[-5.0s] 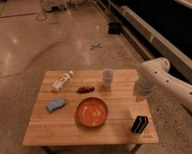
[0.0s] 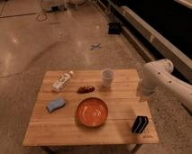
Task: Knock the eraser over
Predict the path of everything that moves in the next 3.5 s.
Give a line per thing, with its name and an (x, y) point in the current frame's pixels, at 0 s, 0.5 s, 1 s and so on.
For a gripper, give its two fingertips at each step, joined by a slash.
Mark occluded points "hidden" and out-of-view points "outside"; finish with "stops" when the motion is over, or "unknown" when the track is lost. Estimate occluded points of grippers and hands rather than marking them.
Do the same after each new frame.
black eraser with white stripes: (140, 125) (140, 125) (140, 125) (140, 126) (140, 127) (140, 128) (137, 129) hidden
robot's right gripper: (140, 101)/(136, 95) (136, 102)/(135, 101) (137, 108)/(137, 107) (142, 114)/(141, 113) (146, 119)/(145, 118) (147, 123)/(146, 121) (142, 125)/(141, 124) (139, 128)/(138, 127)

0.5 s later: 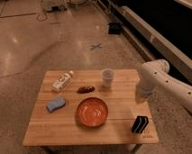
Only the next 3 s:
black eraser with white stripes: (140, 125) (140, 125) (140, 126) (140, 127) (140, 128) (137, 129) hidden
robot's right gripper: (136, 102)/(135, 101) (137, 108)/(137, 107) (142, 114)/(141, 113) (146, 119)/(145, 118) (147, 123)/(146, 121) (142, 125)/(141, 124) (139, 128)/(138, 127)

